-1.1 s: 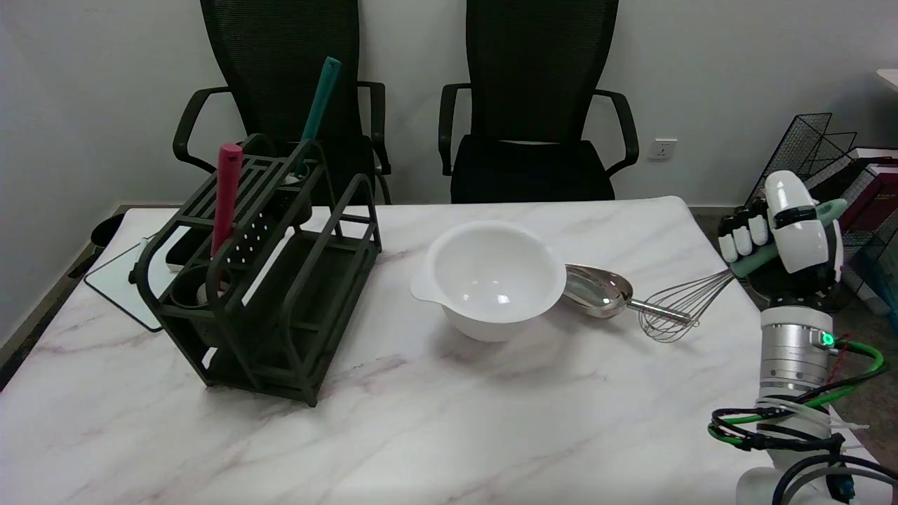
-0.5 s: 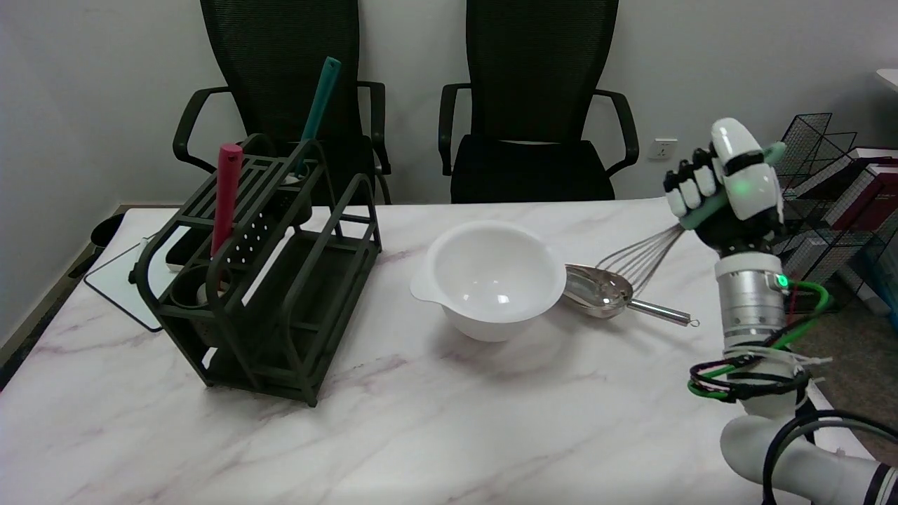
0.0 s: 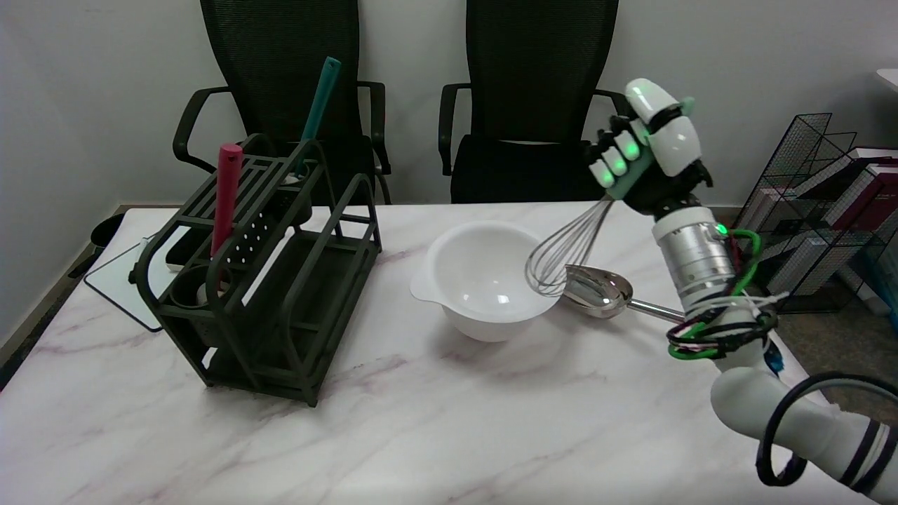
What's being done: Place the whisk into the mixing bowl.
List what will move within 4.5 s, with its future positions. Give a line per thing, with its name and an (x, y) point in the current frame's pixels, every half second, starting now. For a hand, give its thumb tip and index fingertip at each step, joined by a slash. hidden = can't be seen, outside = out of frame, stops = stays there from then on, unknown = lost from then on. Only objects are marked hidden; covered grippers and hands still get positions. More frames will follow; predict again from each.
wire whisk with mint green handle: (608, 199) (546, 196) (537, 199) (541, 204) (541, 219) (537, 231) (543, 237) (542, 243) (530, 254) (529, 255)
right robot hand: (634, 86)/(629, 128) (559, 83)/(563, 117) (549, 93)/(554, 125) (555, 107)/(559, 136) (555, 126)/(555, 156) (550, 139)/(550, 169) (554, 150)/(551, 179) (560, 158)/(548, 169) (559, 170)/(548, 139) (561, 164)/(558, 136)

